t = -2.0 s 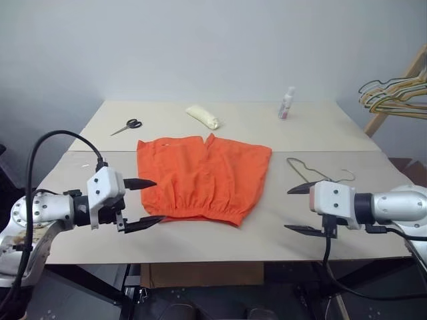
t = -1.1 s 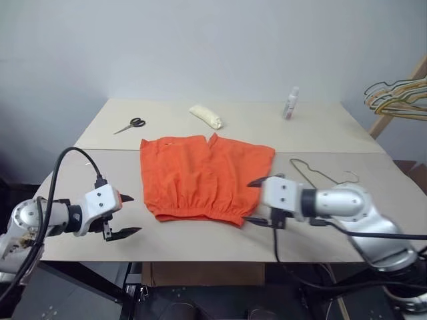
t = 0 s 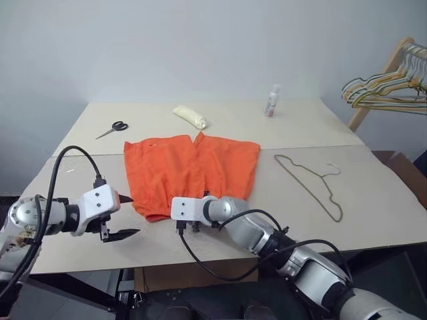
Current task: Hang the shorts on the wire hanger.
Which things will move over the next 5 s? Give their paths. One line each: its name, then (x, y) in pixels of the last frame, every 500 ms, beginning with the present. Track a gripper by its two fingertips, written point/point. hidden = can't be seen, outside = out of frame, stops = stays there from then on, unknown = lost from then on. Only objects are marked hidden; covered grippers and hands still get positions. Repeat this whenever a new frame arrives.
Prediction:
orange shorts: (190, 177) (213, 178) (226, 177) (228, 177) (232, 177) (235, 182) (237, 184) (231, 180) (210, 182) (197, 194) (204, 206)
left gripper: (133, 201)/(141, 230) (131, 201)/(138, 230) (135, 200)/(141, 230) (136, 199)/(141, 228) (140, 189)/(143, 215) (153, 179)/(153, 193) (158, 189)/(158, 194) (146, 193)/(146, 196) (128, 220)/(128, 223) (126, 253)/(127, 257) (141, 264)/(139, 277)
right gripper: (186, 213)/(185, 217) (246, 215)/(245, 219) (253, 204)/(253, 223) (225, 208)/(218, 231) (237, 222)/(236, 226) (251, 227)/(250, 231) (254, 230)/(253, 234) (253, 220)/(252, 224) (245, 200)/(245, 204) (245, 200)/(246, 203) (264, 220)/(268, 229)

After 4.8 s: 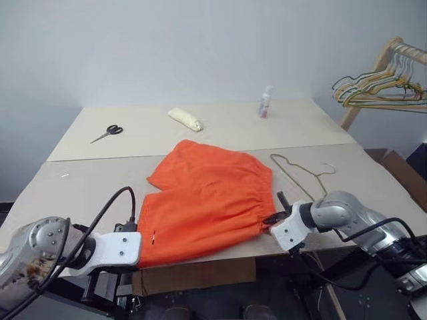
orange shorts: (204, 203) (204, 210) (202, 211) (200, 212) (199, 213) (200, 212) (202, 211) stops
green wire hanger: (310, 182) (312, 182) (308, 181) (305, 179) (300, 174) (285, 151) (269, 129) (247, 123) (238, 125) (222, 107) (216, 89)
left gripper: (138, 264)/(139, 268) (145, 264)/(138, 289) (164, 236)/(159, 265) (183, 208)/(181, 242) (196, 186)/(197, 220) (199, 158)/(209, 178) (203, 130)/(221, 136) (212, 113)/(223, 113) (214, 108)/(217, 107) (188, 87)/(191, 87) (163, 62)/(166, 64)
right gripper: (262, 221)/(264, 223) (267, 220)/(275, 238) (280, 211)/(284, 223) (293, 202)/(293, 209) (298, 194)/(297, 197) (286, 180)/(285, 183) (275, 166)/(274, 168) (257, 163)/(256, 165) (253, 163)/(249, 166) (263, 169)/(252, 187) (257, 170)/(252, 193)

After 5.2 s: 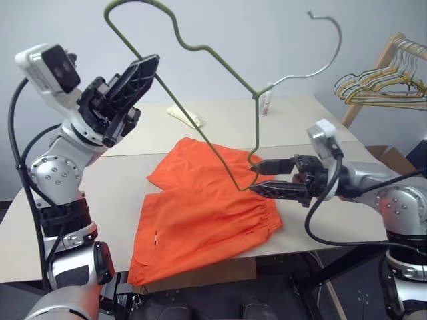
orange shorts: (204, 210) (204, 210) (204, 210) (203, 210) (202, 211) (199, 212) (206, 209) (207, 209) (208, 207) (209, 206) (212, 201)
green wire hanger: (219, 85) (219, 89) (218, 96) (237, 138) (311, 206) (326, 225) (309, 219) (290, 202) (279, 187) (276, 185) (272, 172)
left gripper: (156, 55)/(159, 57) (160, 59)/(163, 60) (165, 66)/(168, 67) (190, 143)/(199, 160) (199, 193)/(202, 223) (201, 203)/(198, 234) (199, 205)/(196, 237) stops
right gripper: (250, 168)/(249, 187) (240, 178)/(239, 190) (236, 185)/(235, 189) (257, 198)/(256, 201) (327, 251)/(326, 254) (345, 263)/(344, 265) (330, 261)/(330, 263) (308, 240)/(308, 242) (296, 221)/(296, 223) (295, 220)/(295, 222) (292, 209)/(291, 212)

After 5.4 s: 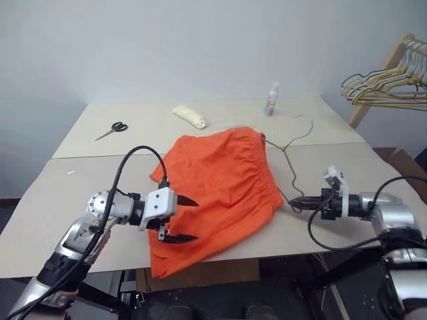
orange shorts: (214, 197) (208, 201) (205, 204) (203, 207) (202, 209) (201, 210) (200, 208) (193, 202) (191, 201) (190, 200) (204, 210)
green wire hanger: (270, 161) (251, 161) (239, 165) (230, 169) (227, 170) (225, 171) (222, 162) (212, 144) (210, 143) (199, 146) (201, 159)
left gripper: (199, 205)/(199, 237) (190, 116)/(197, 152) (194, 119)/(190, 152) (205, 137)/(194, 166) (206, 145)/(197, 166) (203, 151)/(198, 163) (196, 148)/(195, 156) (185, 135)/(185, 143) (183, 136)/(183, 143) (170, 140)/(171, 148) (170, 152)/(171, 160)
right gripper: (289, 201)/(288, 203) (282, 194)/(282, 197) (275, 192)/(275, 195) (270, 194)/(270, 196) (267, 188)/(266, 195) (265, 180)/(261, 194) (272, 173)/(266, 195) (274, 196)/(259, 216) (253, 185)/(240, 195) (250, 187)/(249, 189) (268, 188)/(267, 190)

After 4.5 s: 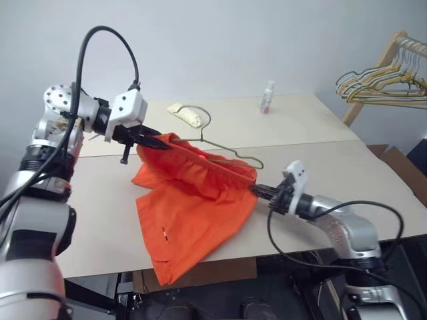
orange shorts: (190, 200) (204, 210) (212, 211) (230, 192) (239, 187) (237, 193) (242, 197) (257, 199) (277, 195) (341, 173) (370, 179)
green wire hanger: (199, 146) (201, 159) (206, 167) (216, 145) (224, 141) (231, 150) (243, 153) (270, 151) (307, 142) (402, 132) hidden
left gripper: (170, 140)/(171, 148) (170, 152)/(171, 160) (173, 155)/(173, 163) (191, 137)/(190, 145) (196, 135)/(197, 142) (201, 139)/(201, 148) (200, 132)/(202, 146) (192, 109)/(199, 133) (190, 96)/(201, 128) (207, 114)/(221, 144) (217, 112)/(232, 142)
right gripper: (250, 187)/(249, 189) (268, 188)/(267, 190) (278, 187)/(278, 189) (279, 154)/(278, 158) (273, 149)/(268, 161) (269, 153)/(265, 168) (274, 157)/(271, 171) (295, 166)/(293, 173) (324, 170)/(324, 173) (382, 161)/(381, 165) outside

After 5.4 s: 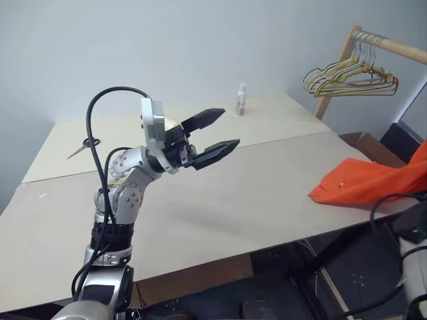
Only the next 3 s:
orange shorts: (394, 183) (390, 177) (385, 176) (379, 178) (374, 180) (382, 189) (393, 203)
left gripper: (225, 110)/(240, 140) (228, 114)/(242, 144) (229, 115)/(243, 145) (229, 113)/(243, 143) (228, 111)/(243, 141) (207, 122)/(223, 149) (183, 151)/(198, 175)
right gripper: outside outside outside outside outside (342, 100)/(310, 117) (297, 151)/(279, 173)

